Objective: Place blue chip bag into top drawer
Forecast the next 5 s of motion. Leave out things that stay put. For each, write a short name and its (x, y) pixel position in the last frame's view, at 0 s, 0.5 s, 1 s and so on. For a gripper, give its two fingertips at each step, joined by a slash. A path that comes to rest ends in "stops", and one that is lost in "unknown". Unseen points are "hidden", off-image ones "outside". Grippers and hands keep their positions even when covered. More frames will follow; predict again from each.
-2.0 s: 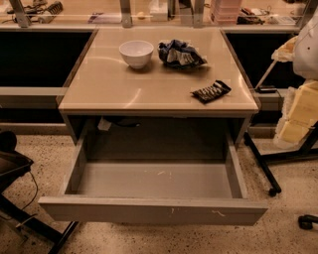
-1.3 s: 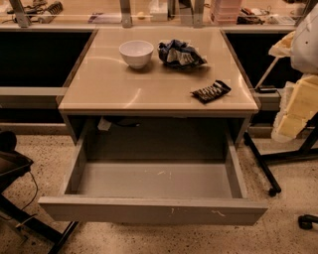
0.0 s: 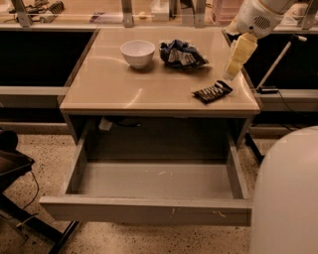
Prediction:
blue chip bag: (181, 54) (181, 54) (181, 54) (181, 54) (181, 54) (181, 54) (181, 54) (179, 55) (176, 56) (174, 58) (178, 59)
robot gripper with yellow fingers: (228, 78)/(227, 72) (223, 71)/(223, 66) (205, 68)/(206, 62) (190, 64)/(192, 59) (177, 64)/(180, 58) (169, 67)/(172, 58) (164, 69)/(167, 59) (164, 74)/(166, 61) (166, 72)/(168, 62) (168, 69)/(169, 63) (175, 66)/(176, 62)

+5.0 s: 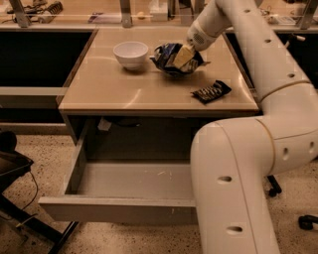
blue chip bag: (178, 59) (194, 40) (223, 14) (251, 1) (281, 4) (269, 45) (257, 86) (248, 109) (238, 132) (208, 146) (195, 150)
robot gripper with yellow fingers: (175, 66)/(176, 62) (191, 48)/(190, 43) (218, 23)/(217, 19) (238, 4)/(235, 2) (262, 8)/(256, 7) (254, 51)/(250, 49) (247, 93)/(244, 90) (238, 114)/(236, 111) (230, 135)/(228, 132) (202, 150)/(201, 146) (188, 153)/(189, 149)

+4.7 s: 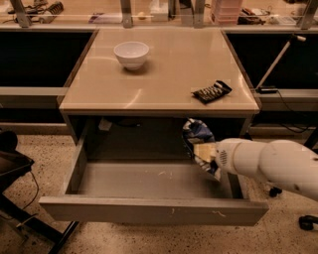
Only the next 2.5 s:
blue chip bag: (201, 148) (191, 151) (192, 160) (193, 165) (193, 169) (192, 173)
robot gripper with yellow fingers: (194, 150)/(194, 147) (185, 154)/(186, 150) (185, 162)/(185, 159) (187, 167)/(187, 164) (184, 169)/(185, 166) (178, 170)/(181, 167)

